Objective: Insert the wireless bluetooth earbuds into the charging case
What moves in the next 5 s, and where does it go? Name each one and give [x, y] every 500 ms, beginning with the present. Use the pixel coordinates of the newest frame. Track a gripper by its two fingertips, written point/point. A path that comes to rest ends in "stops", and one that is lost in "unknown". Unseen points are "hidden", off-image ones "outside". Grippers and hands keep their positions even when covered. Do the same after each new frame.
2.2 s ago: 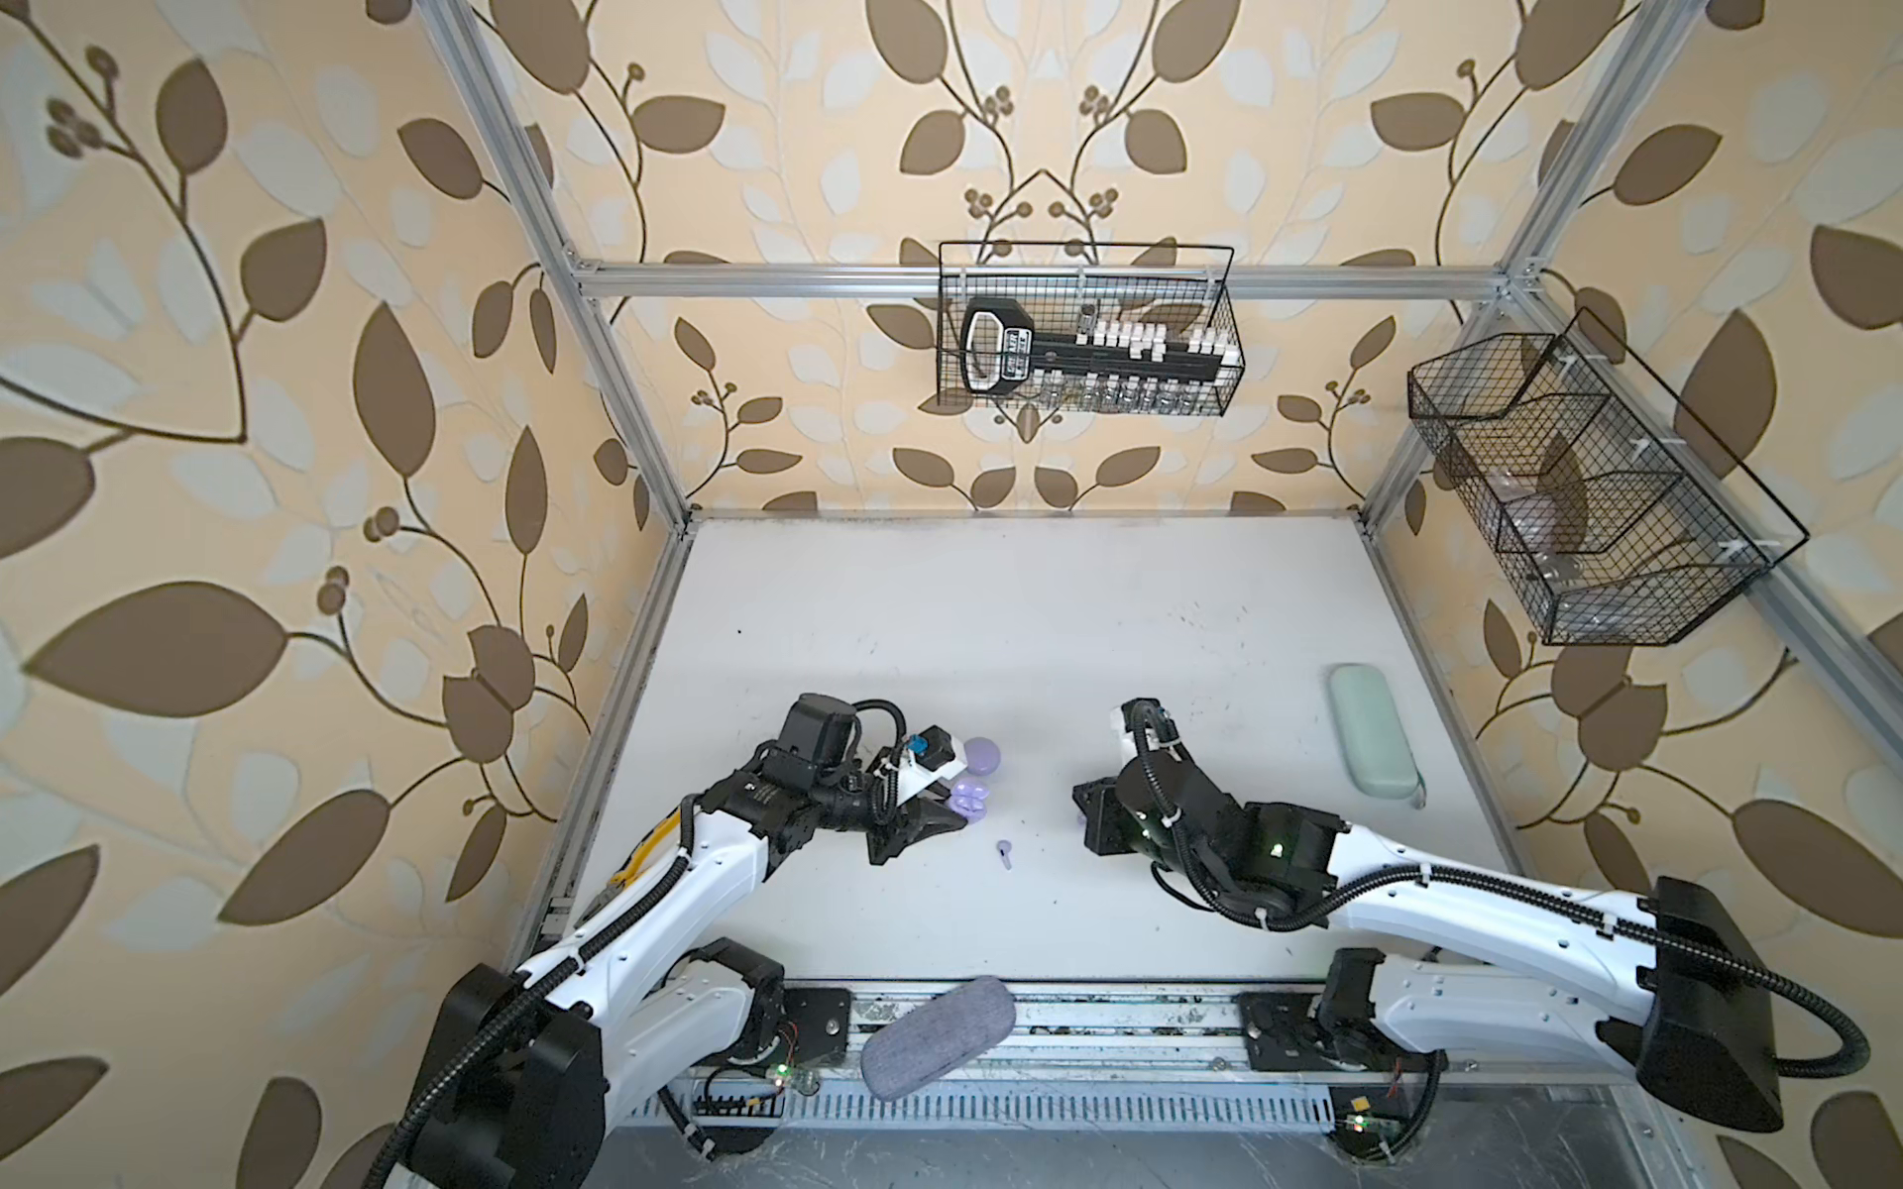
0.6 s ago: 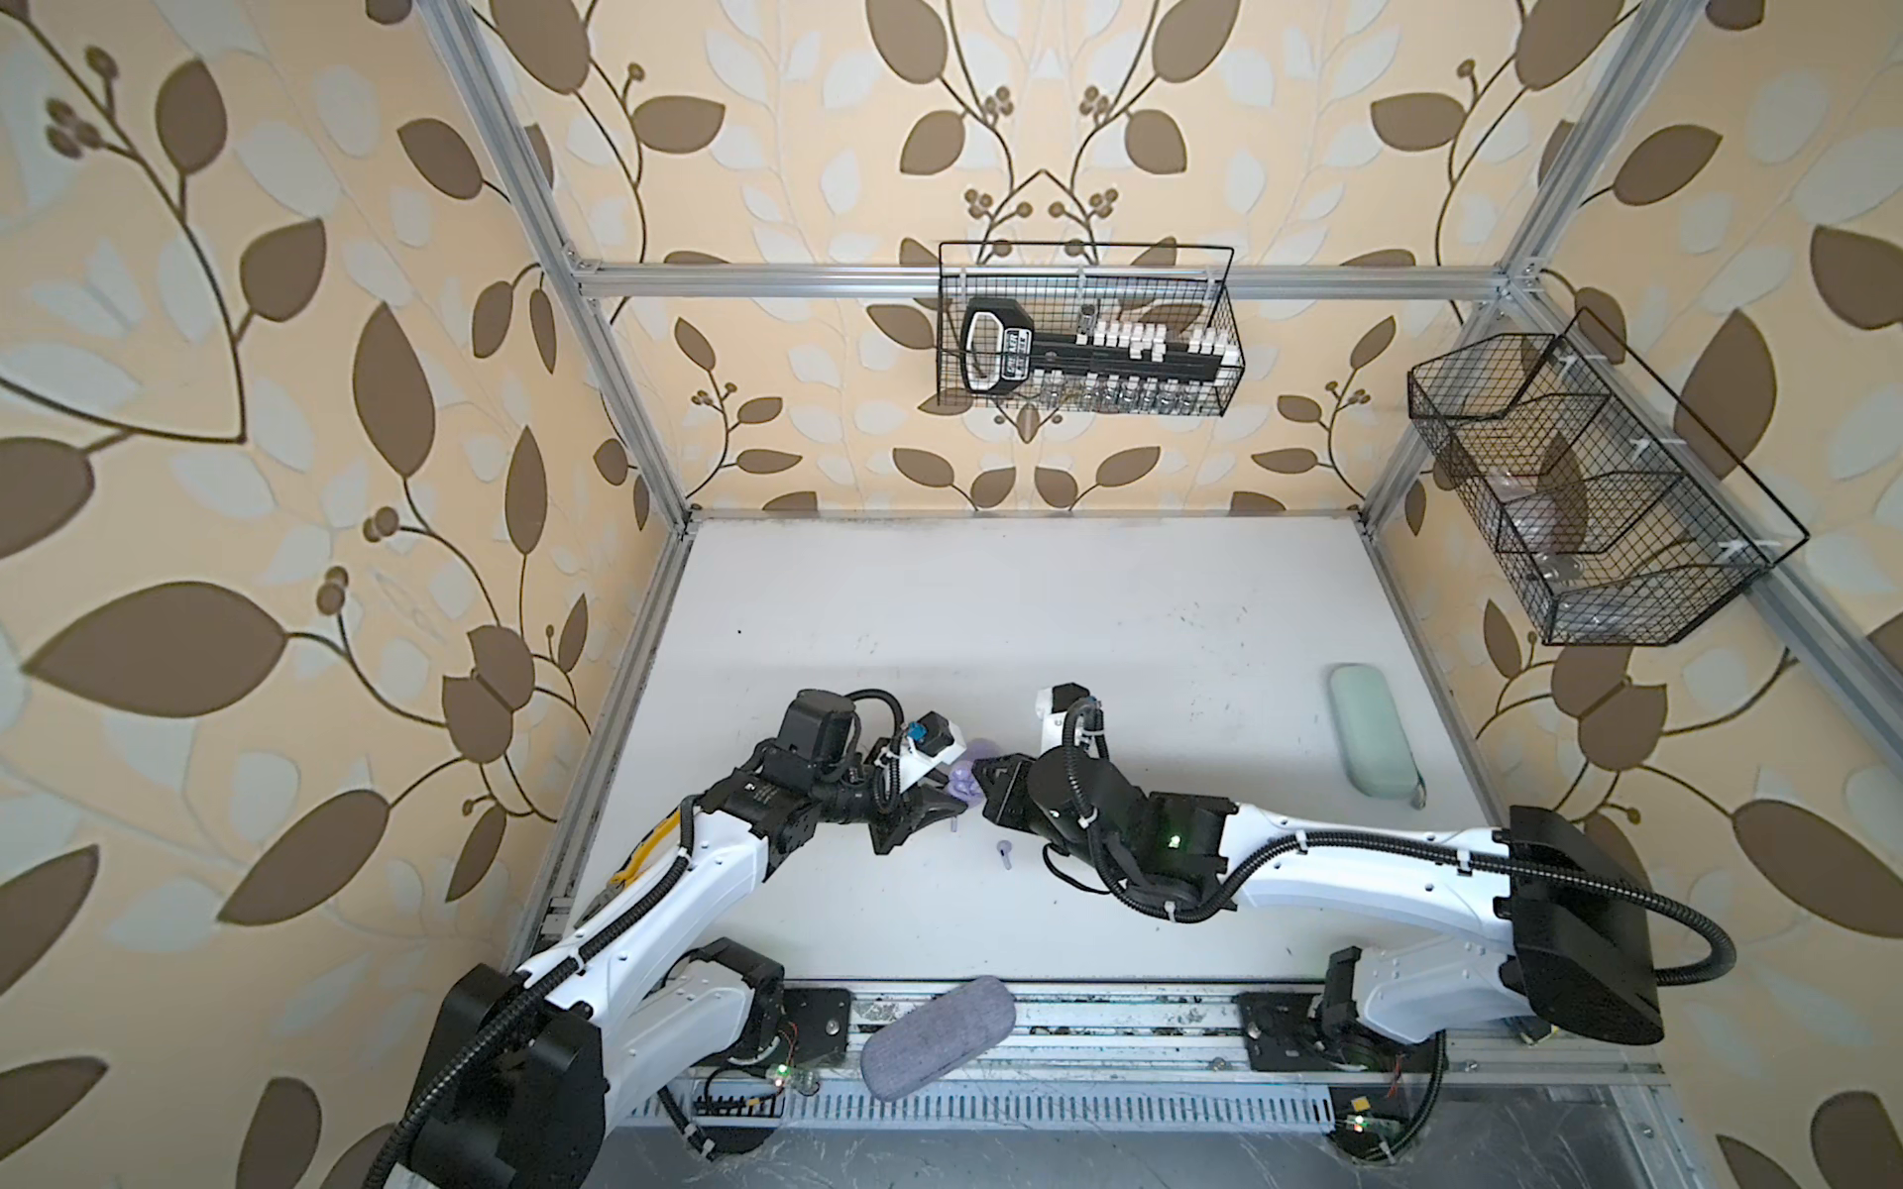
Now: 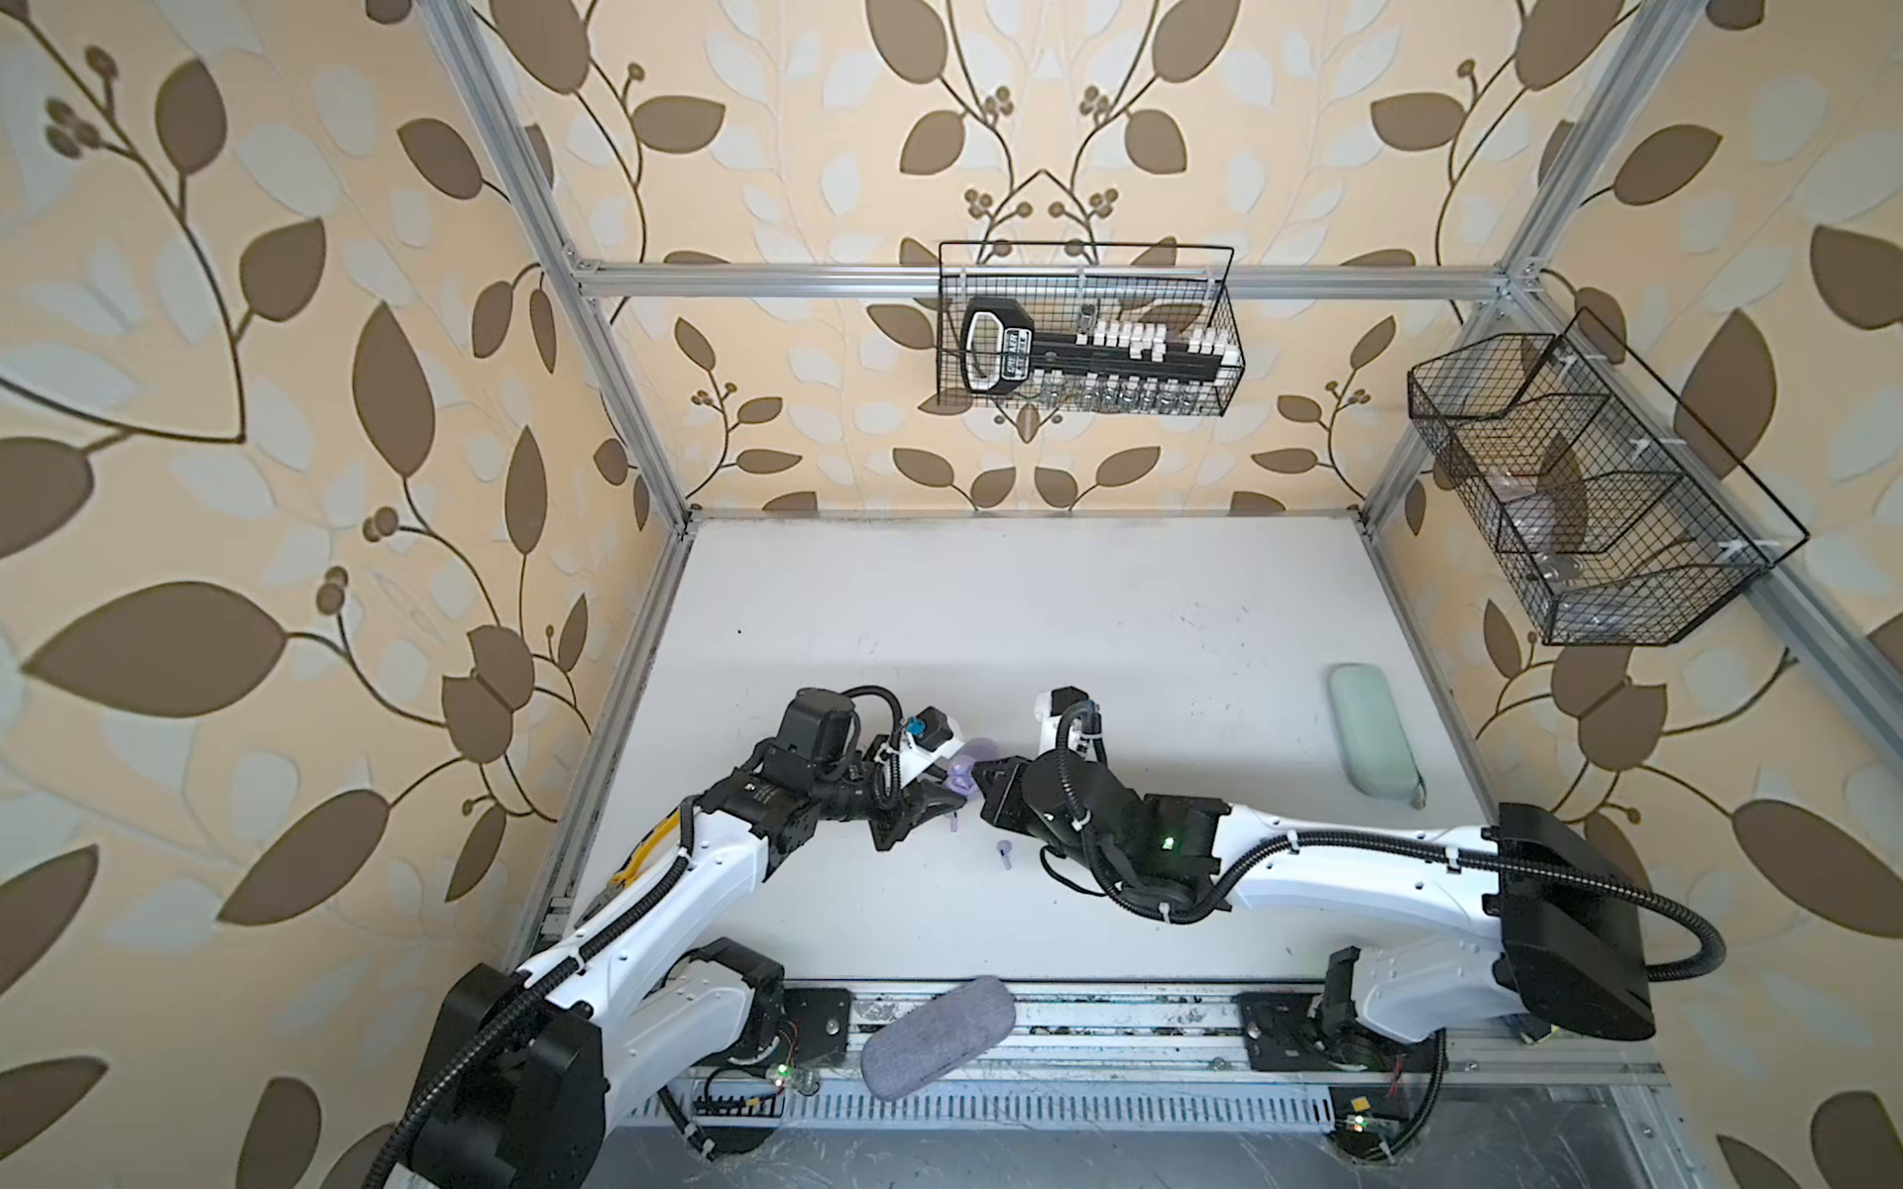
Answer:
right gripper: [972, 773]/[975, 764] [972, 770]/[975, 761] [965, 774]/[968, 765] [963, 776]/[966, 767] [960, 779]/[963, 770] [960, 779]/[963, 770] [962, 780]/[966, 770] [968, 783]/[973, 770] [971, 779]/[977, 766] [988, 769]/[993, 757] [1029, 755]/[1032, 743]

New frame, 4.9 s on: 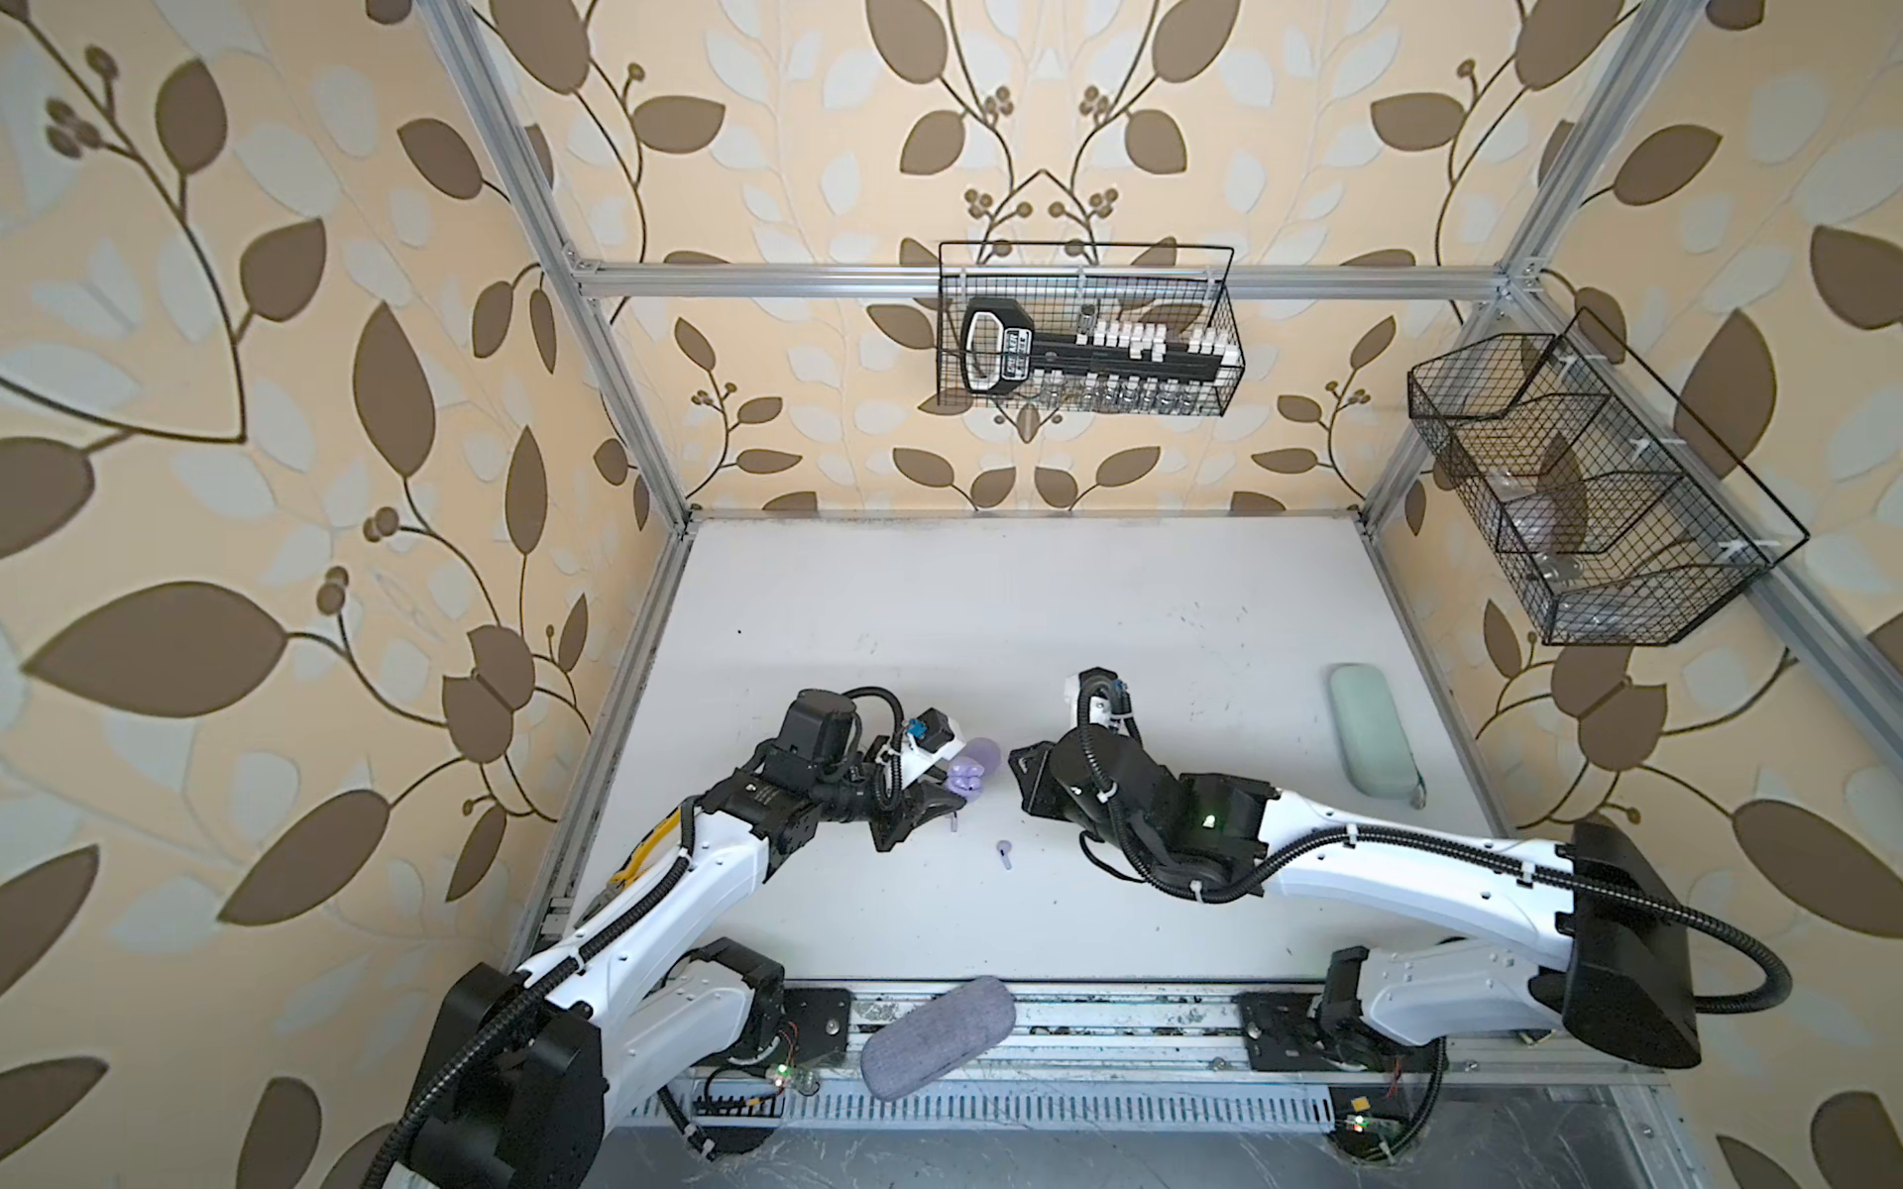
purple charging case: [963, 779] [964, 784] [966, 791] [966, 802] stops
purple earbud: [969, 779] [970, 784] [972, 791] [972, 802] stops
left gripper: [966, 800]/[948, 770] [966, 806]/[951, 776] [966, 815]/[954, 785] [966, 826]/[957, 793] stops
right gripper: [1008, 761]/[1011, 749] [1044, 774]/[1046, 760] [1064, 800]/[1064, 783] stops

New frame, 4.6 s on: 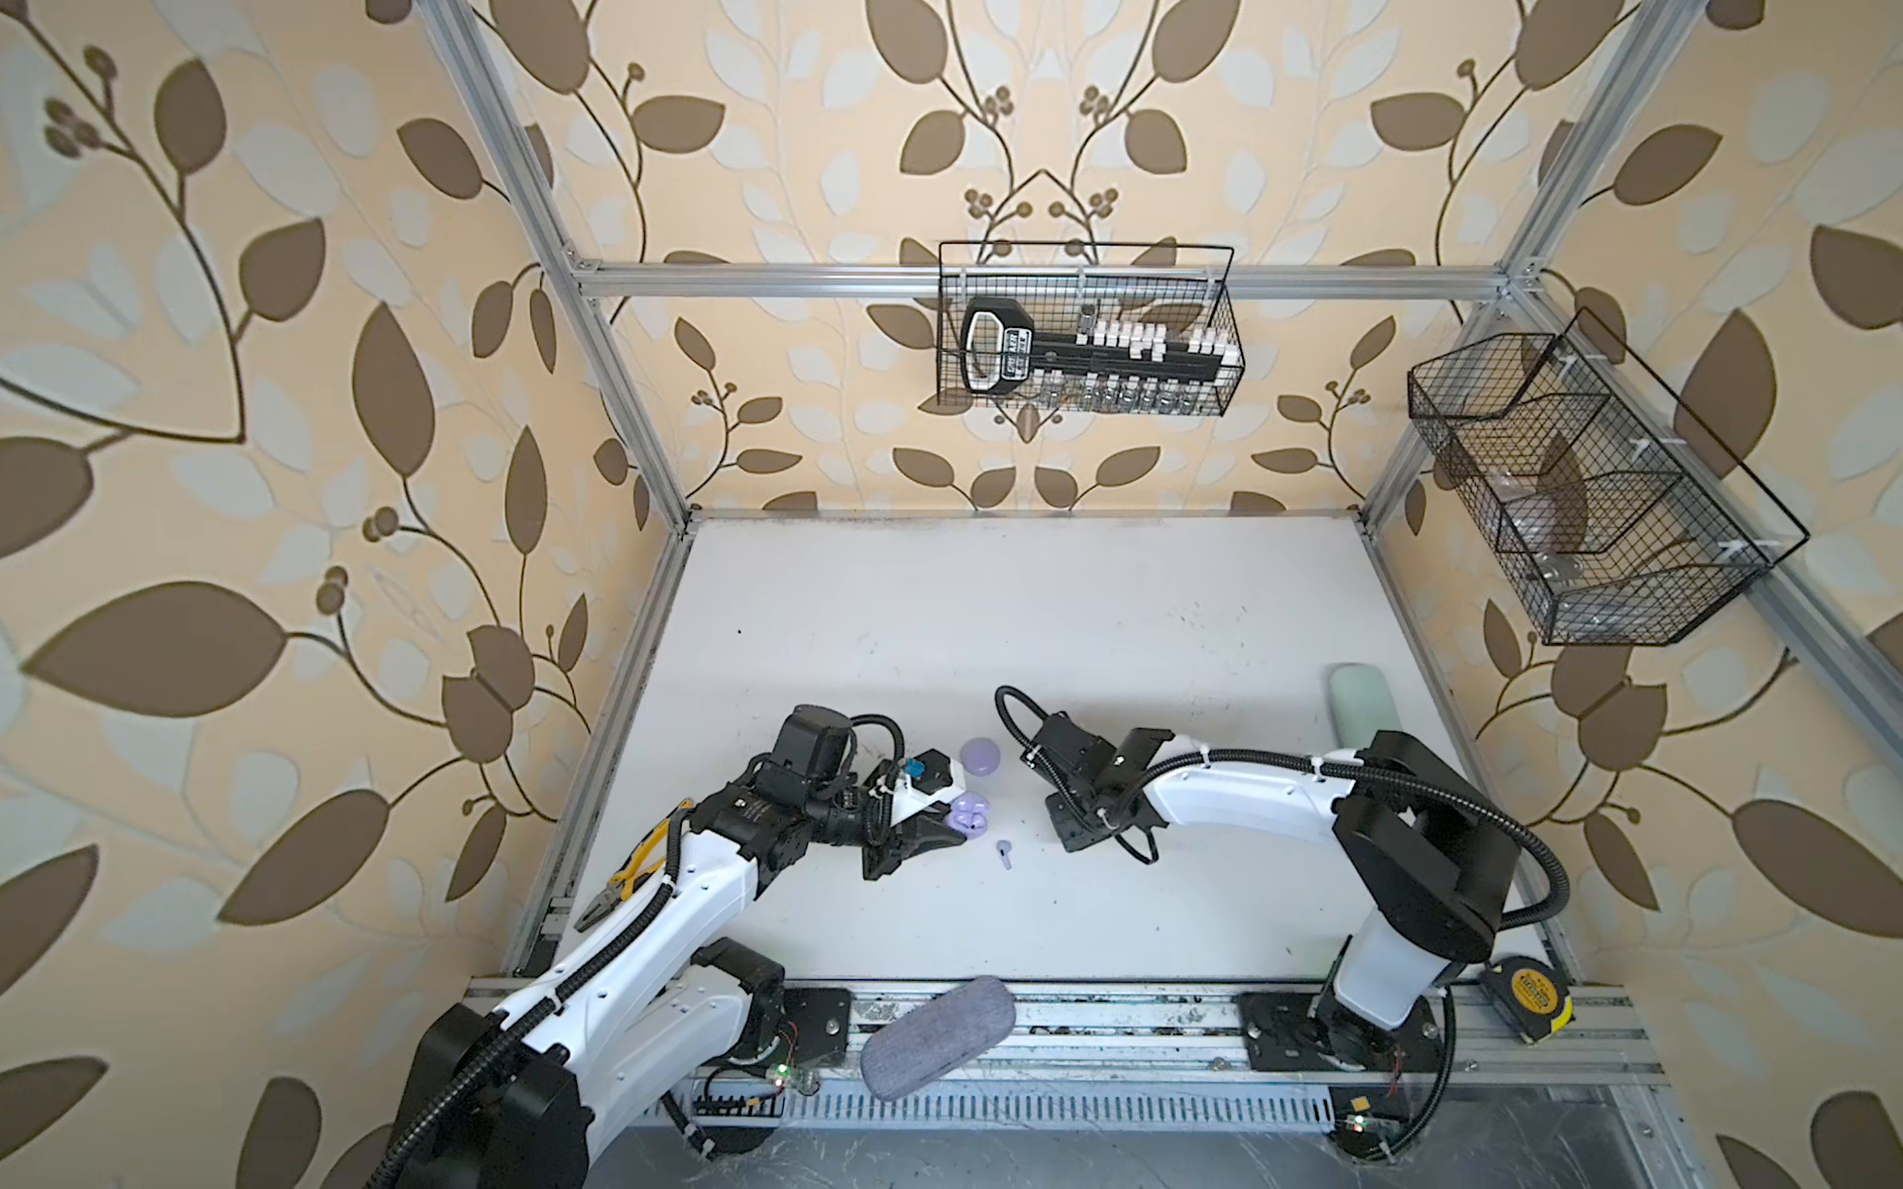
right gripper: [1059, 803]/[1059, 794] [1065, 797]/[1066, 788] [1070, 791]/[1073, 782] [1056, 775]/[1059, 766] [1027, 765]/[1030, 757] [988, 778]/[991, 769] [963, 786]/[966, 777] stops

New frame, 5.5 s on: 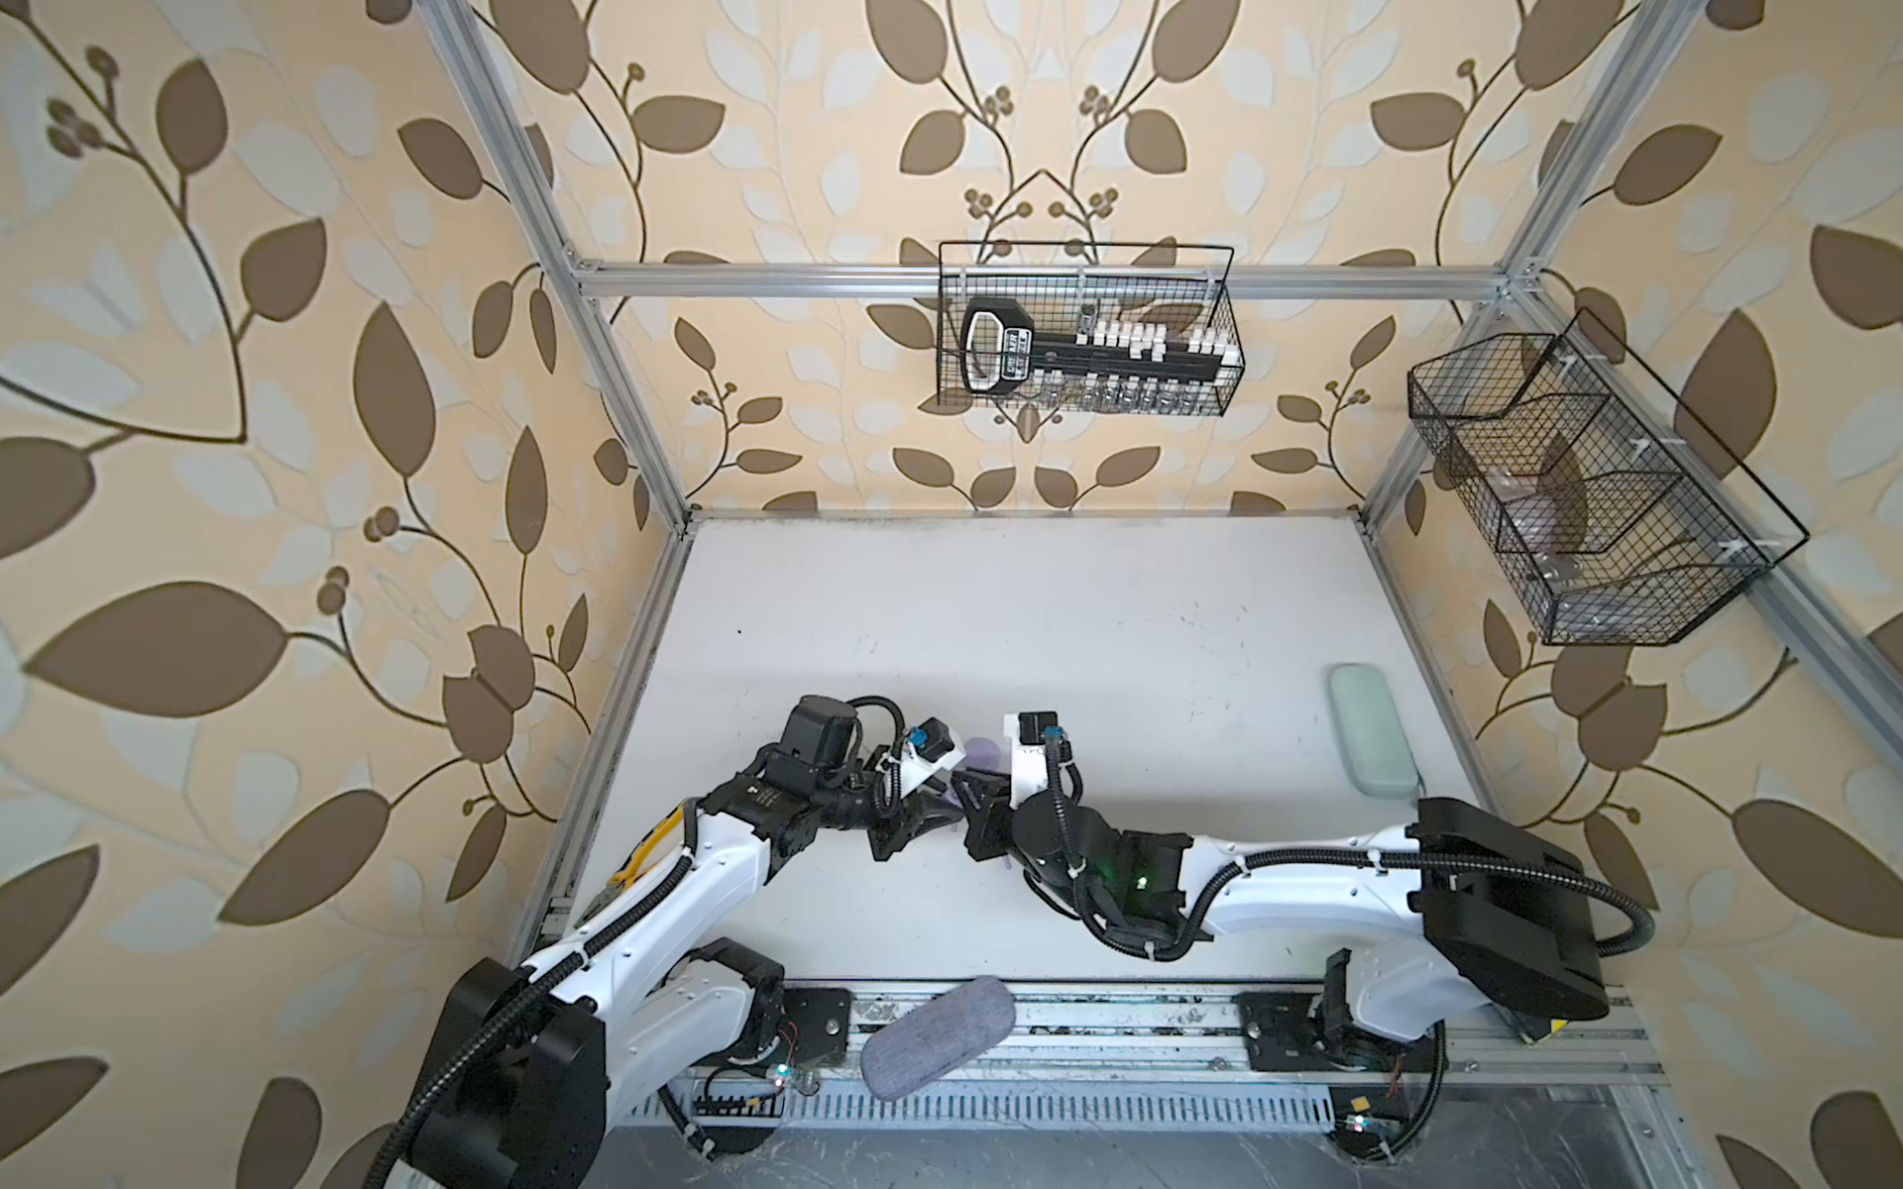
purple earbud: hidden hidden hidden hidden hidden [955, 791] [957, 791] [957, 791] [959, 793] [966, 806] [976, 825]
right gripper: [951, 779]/[955, 770] [947, 782]/[950, 773] [946, 785]/[948, 777] [947, 791]/[950, 780] [953, 791]/[957, 780] [960, 786]/[966, 774] [964, 789]/[970, 775] [969, 784]/[975, 771] [986, 765]/[991, 754] stops

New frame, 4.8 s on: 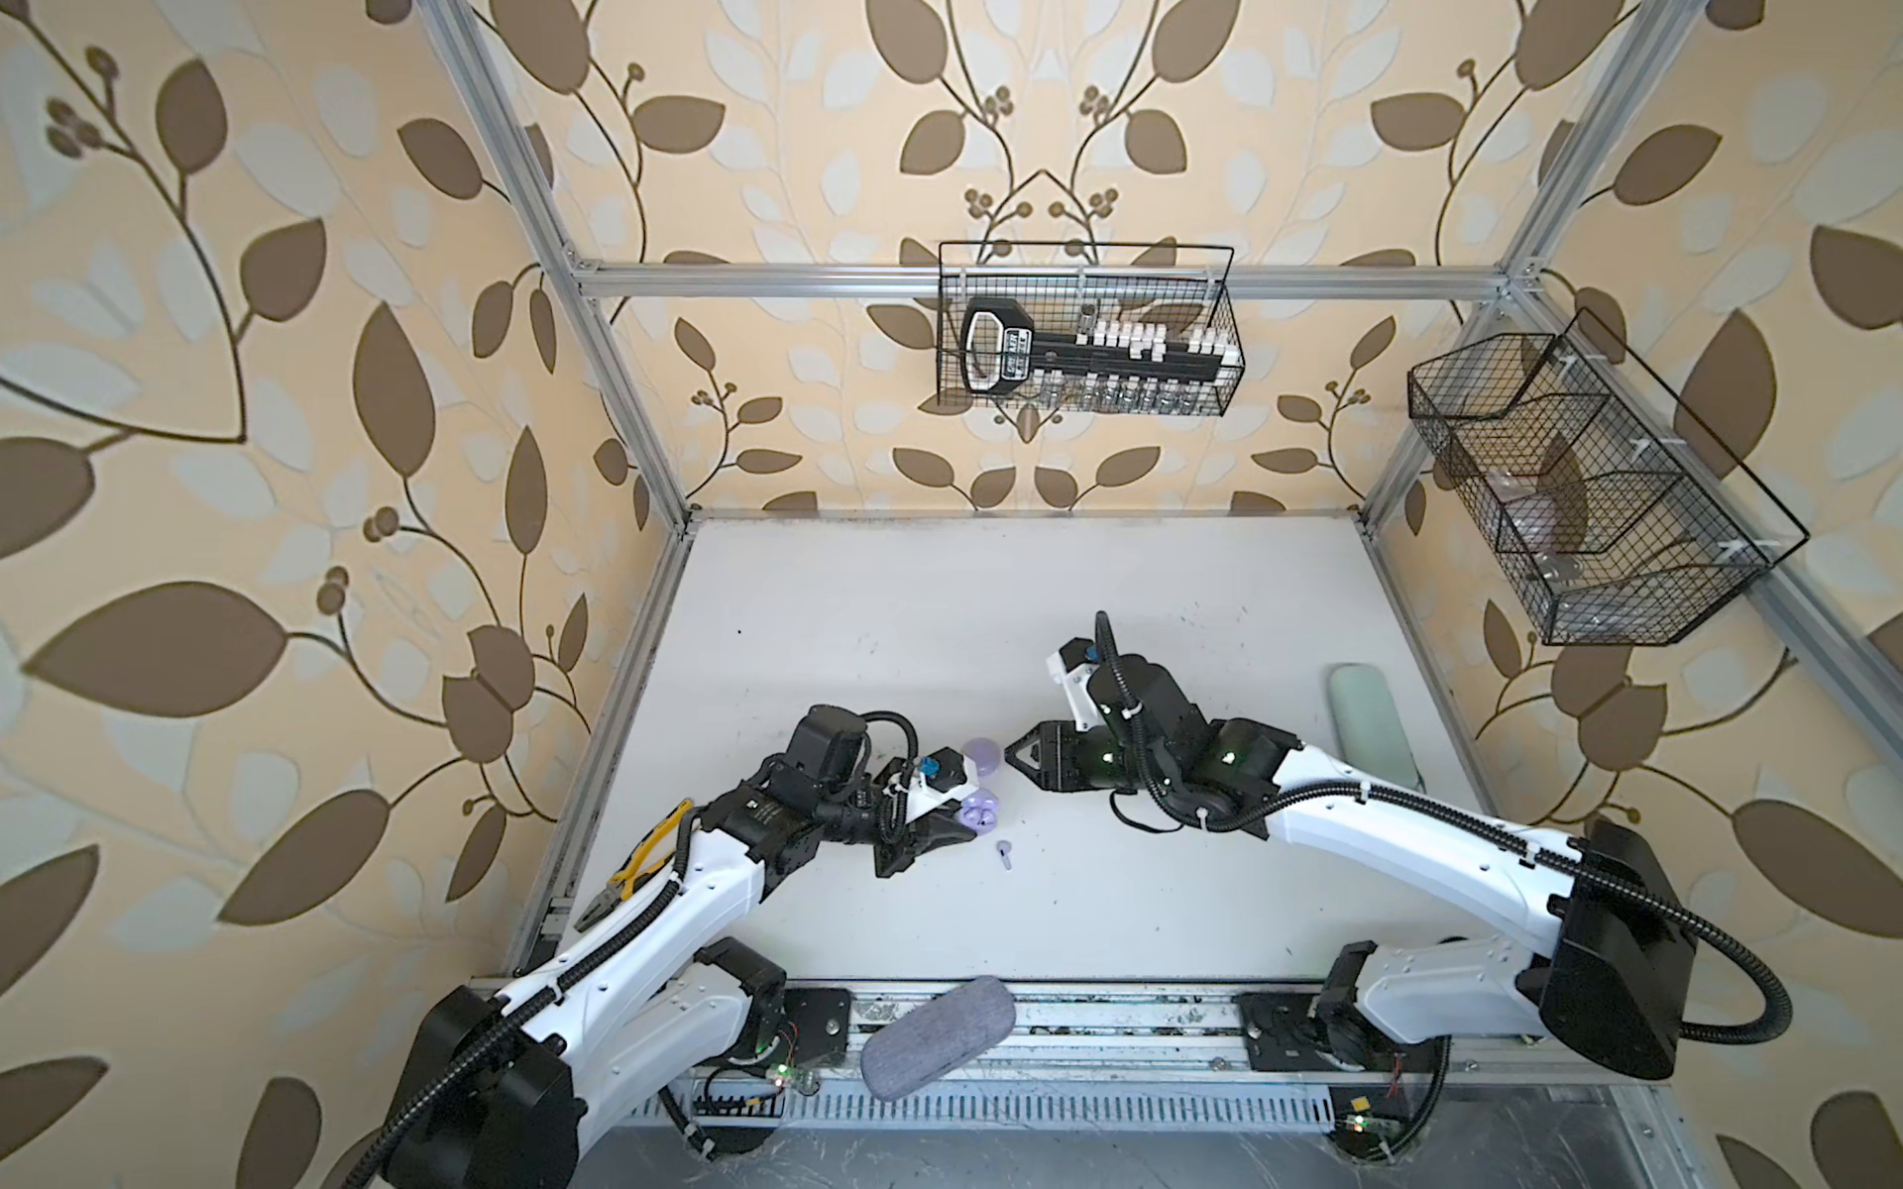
purple charging case: [975, 811] [985, 830] [990, 841] [990, 844] [987, 847] [987, 843] [987, 840] [987, 835] [993, 809] [1011, 749] [1031, 734]
left gripper: [975, 832]/[966, 803] [981, 851]/[978, 819] [984, 862]/[984, 829] [984, 862]/[984, 832] [984, 865]/[984, 835] [983, 861]/[983, 832] [982, 858]/[982, 828] [984, 853]/[981, 823] [993, 826]/[984, 797] [1008, 767]/[1005, 737] [1030, 752]/[1025, 722]
right gripper: [1005, 758]/[1005, 749] [986, 771]/[986, 762] [972, 785]/[972, 776] [975, 797]/[975, 788] [981, 823]/[981, 814] [984, 827]/[984, 818] [986, 831]/[986, 822] [987, 832]/[987, 823] [1050, 794]/[1050, 785] [1103, 788]/[1106, 776] [1126, 795]/[1133, 781]

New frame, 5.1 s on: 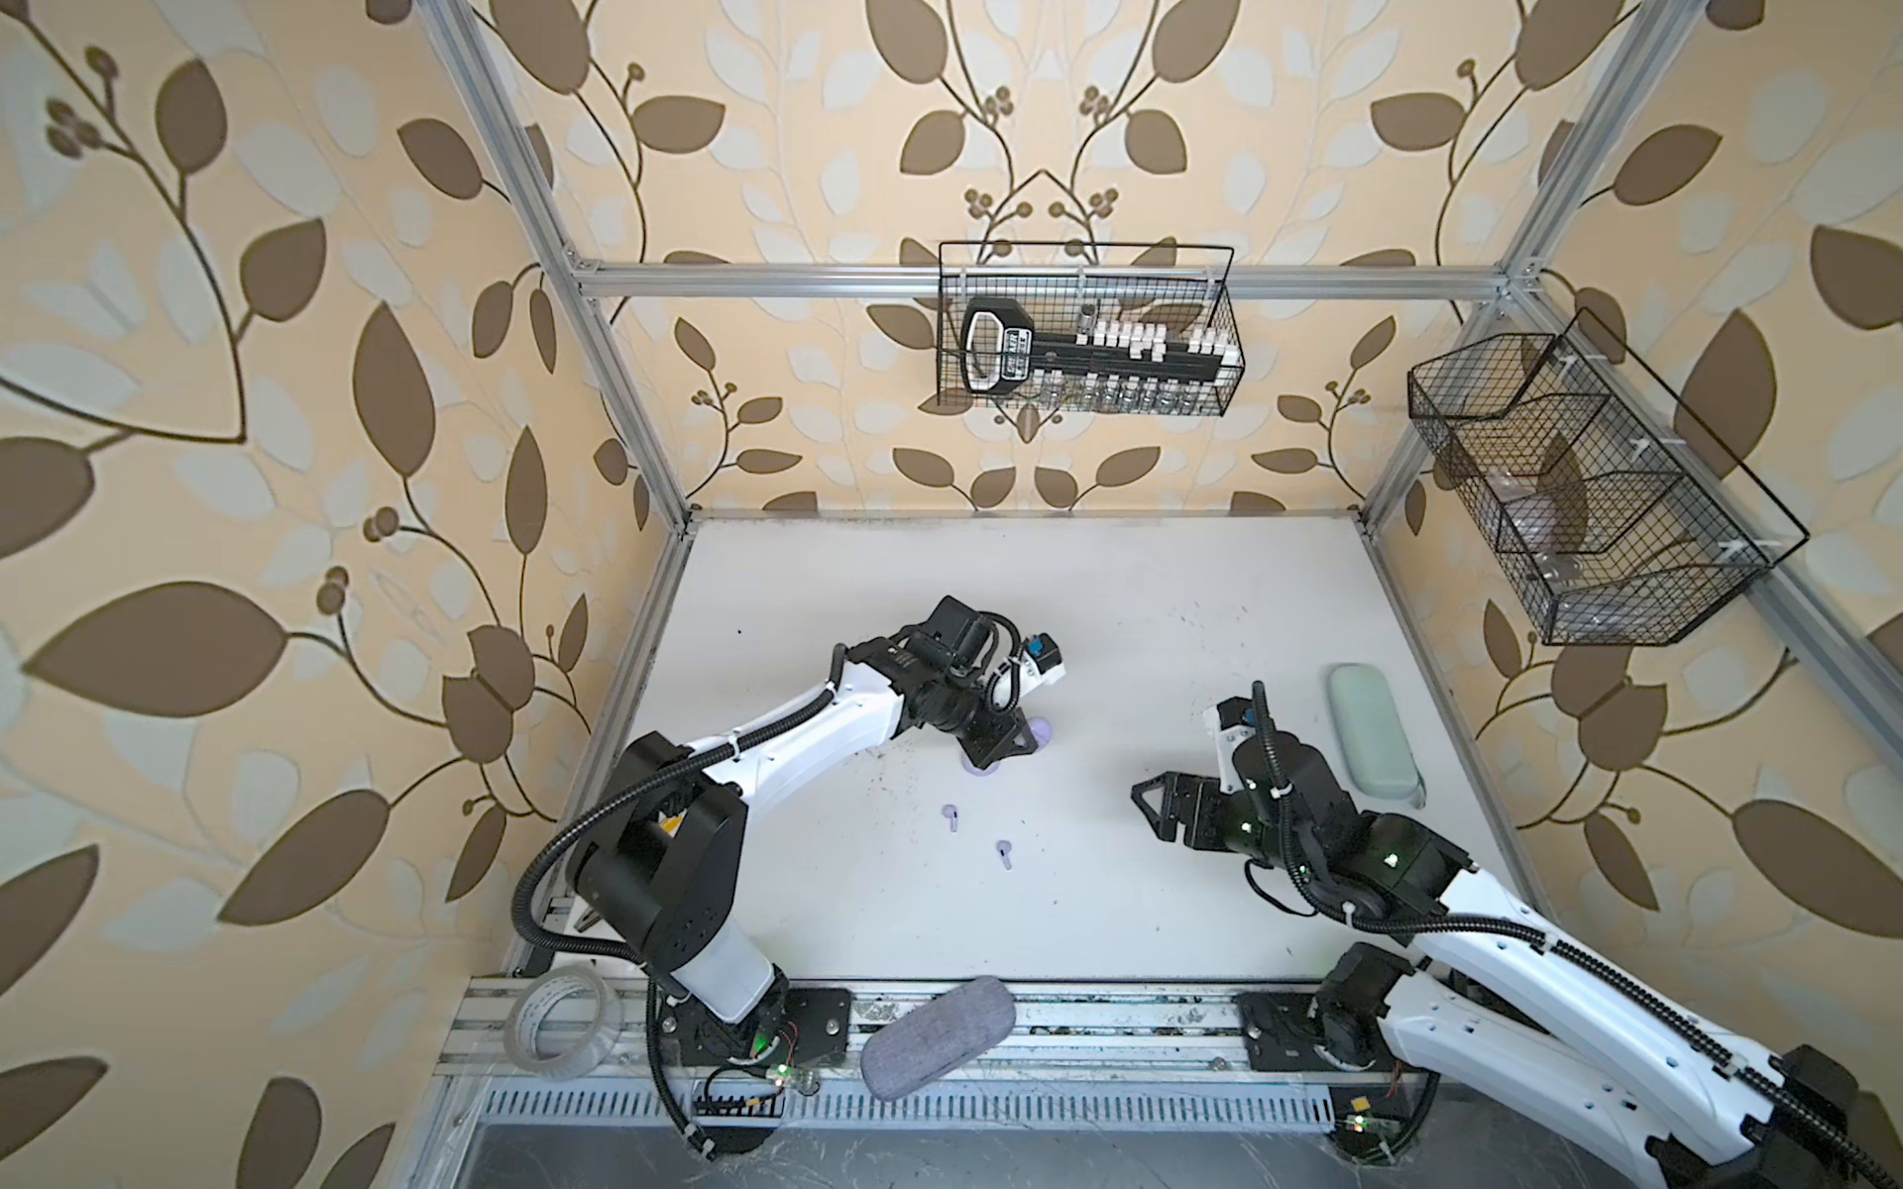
purple charging case: [1035, 731] [1056, 731] [1070, 728] stops
left gripper: [1035, 749]/[1029, 719] [1055, 748]/[1053, 718] [1067, 740]/[1070, 713] [1075, 738]/[1076, 713] [1079, 738]/[1081, 713] [1077, 743]/[1081, 715] [1059, 745]/[1065, 716] [1021, 742]/[1033, 716] [981, 737]/[1002, 714] [942, 728]/[965, 708] [919, 722]/[943, 704]
right gripper: [1130, 797]/[1139, 782] [1138, 807]/[1148, 792] [1151, 811]/[1163, 800] [1154, 823]/[1168, 811] [1155, 829]/[1170, 817] [1151, 831]/[1166, 819] [1141, 835]/[1155, 822] [1117, 835]/[1132, 820] [1090, 826]/[1104, 811] [1070, 819]/[1085, 804] [1059, 814]/[1073, 800]

